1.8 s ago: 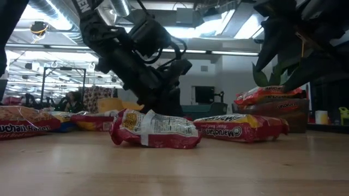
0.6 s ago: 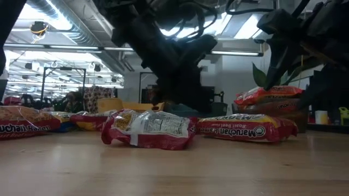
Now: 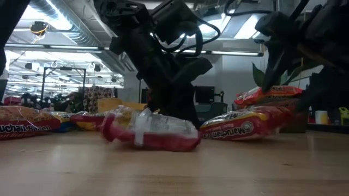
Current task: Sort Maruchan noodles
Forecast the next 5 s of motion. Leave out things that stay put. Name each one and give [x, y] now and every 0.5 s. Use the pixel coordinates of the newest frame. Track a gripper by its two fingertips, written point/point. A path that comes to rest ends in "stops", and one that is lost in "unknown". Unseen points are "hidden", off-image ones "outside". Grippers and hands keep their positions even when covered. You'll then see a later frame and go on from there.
red roast beef ramen packet: [246, 124] [243, 125] [239, 118] [231, 110] [210, 80] [189, 50] [204, 78] [210, 94] [216, 99] [218, 107] [218, 108]
robot's left gripper: [197, 129]/[197, 129] [193, 132]/[193, 132] [192, 132]/[192, 132] [192, 129]/[192, 129] [178, 34]/[178, 34] outside outside outside outside outside outside
robot's right gripper: [258, 87]/[287, 105] [245, 106]/[276, 125] [222, 103]/[244, 121] [214, 98]/[223, 107] [193, 58]/[201, 68] [185, 43]/[191, 47] [203, 70]/[209, 72] [205, 91]/[211, 92] [211, 94]/[218, 95] [210, 95]/[220, 95] [199, 74]/[212, 75]

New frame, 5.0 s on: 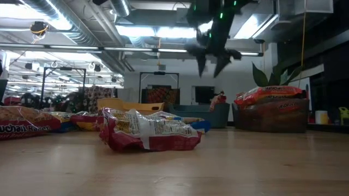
red ramen packet with white label: [149, 131] [149, 131] [148, 130] [149, 127] [155, 118] [156, 119] [154, 118] [150, 115] [153, 91] [179, 82] [198, 89]
robot's left gripper: outside [108, 7]/outside [118, 77]/[123, 57] [105, 131]/[113, 116] [111, 139]/[120, 126] [110, 139]/[119, 127] [113, 139]/[122, 127] [116, 137]/[125, 125] [120, 25]/outside outside outside
robot's right gripper: [199, 74]/[212, 75] [175, 49]/[195, 69] [179, 79]/[198, 104] [179, 94]/[198, 117] [168, 78]/[185, 103] [165, 81]/[179, 102] [149, 91]/[163, 113] [151, 95]/[157, 103] [142, 63]/[147, 70] [176, 57]/[181, 59] [200, 79]/[205, 80]

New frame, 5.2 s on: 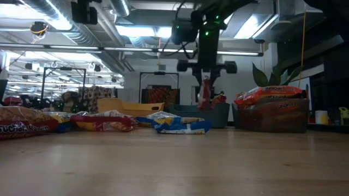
red and yellow ramen packet: [103, 121] [103, 121] [103, 121] [103, 121] [103, 121] [106, 121] [111, 121] [111, 120] [111, 120] [111, 120] [104, 117]
blue ramen packet: [182, 126] [182, 126] [182, 126] [182, 126] [182, 126] [182, 126] [182, 126] [182, 126] [182, 126] [182, 126] [171, 126]
robot's left gripper: outside outside outside [104, 62]/[110, 50] [103, 96]/[109, 86] [92, 118]/[95, 115] [90, 127]/[94, 125] [86, 129]/[91, 127] [84, 130]/[89, 128] [85, 130]/[89, 128] [71, 136]/[76, 134]
robot's right gripper: [201, 86]/[206, 86] [204, 94]/[209, 94] [202, 100]/[217, 99] [199, 76]/[216, 75] [179, 70]/[198, 73] [163, 60]/[184, 68] [134, 73]/[157, 86] [122, 76]/[144, 91] [114, 82]/[136, 99] [118, 92]/[138, 108] [100, 100]/[118, 118]

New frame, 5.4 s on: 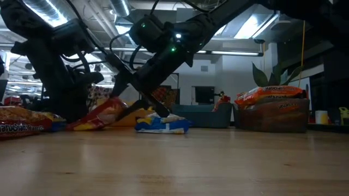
red and yellow ramen packet: [98, 115] [104, 109] [127, 72] [174, 82] [191, 94] [195, 102] [197, 107] stops
red Maruchan ramen packet: [19, 122] [19, 122] [19, 122] [19, 122] [19, 122] [19, 122] [19, 122] [19, 122] [19, 122] [39, 125] [56, 127]
robot's left gripper: [75, 133]/[79, 131] [86, 104]/[90, 101] [114, 46]/[117, 42] [111, 22]/[113, 18] [109, 23]/[111, 19] [109, 23]/[111, 19] [97, 40]/[100, 36] [37, 62]/[41, 57] outside [60, 99]/[69, 93] [80, 51]/[87, 44]
robot's right gripper: [109, 109]/[118, 119] [114, 106]/[116, 108] [134, 65]/[136, 67] [185, 76]/[187, 77] [190, 89]/[192, 89] [194, 94]/[198, 95] [204, 78]/[219, 79] [203, 48]/[217, 54] [215, 39]/[227, 44] [226, 34]/[236, 40] [210, 22]/[223, 33]

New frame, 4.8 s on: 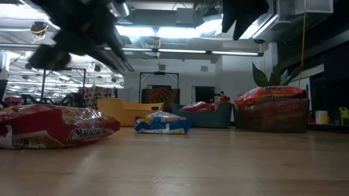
red Maruchan ramen packet: [56, 127] [56, 127] [56, 127] [56, 126] [56, 125] [55, 122] [55, 122] [55, 124] [55, 124] [62, 122] [99, 105]
robot's left gripper: [118, 67]/[125, 61] [26, 76]/[34, 69] [19, 97]/[26, 89] [34, 102]/[34, 102] [23, 123]/[23, 123] [18, 128]/[18, 128] [15, 130]/[15, 130] [15, 130]/[15, 130] [16, 130]/[16, 130] [35, 128]/[35, 128] [39, 109]/[39, 109]
robot's right gripper: [223, 30]/[233, 36] [188, 19]/[207, 38] [174, 38]/[198, 65] [173, 38]/[197, 65] [160, 26]/[183, 57] [118, 41]/[140, 78] [95, 76]/[119, 112] [82, 80]/[103, 113] [75, 91]/[99, 126] [76, 96]/[97, 124] [77, 97]/[84, 108]

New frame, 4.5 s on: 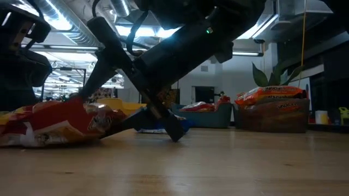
red Maruchan ramen packet: [62, 122] [99, 105] [136, 87] [173, 69] [189, 87] [197, 97] [199, 102] stops
robot's left gripper: [35, 128]/[35, 128] [39, 109]/[39, 109] [75, 26]/[75, 26] [85, 15]/[85, 15] [91, 19]/[91, 19] [99, 26]/[99, 26] [95, 45]/[95, 45] [78, 82]/[78, 82] [49, 101]/[49, 101] [52, 113]/[52, 113] [38, 105]/[38, 105]
robot's right gripper: [76, 96]/[97, 124] [77, 97]/[84, 108] [98, 68]/[103, 77] [175, 58]/[179, 61] [199, 86]/[203, 88] [199, 90]/[207, 95] [208, 79]/[220, 85] [203, 64]/[215, 71] [198, 60]/[210, 69] [199, 41]/[211, 54] [202, 33]/[214, 46]

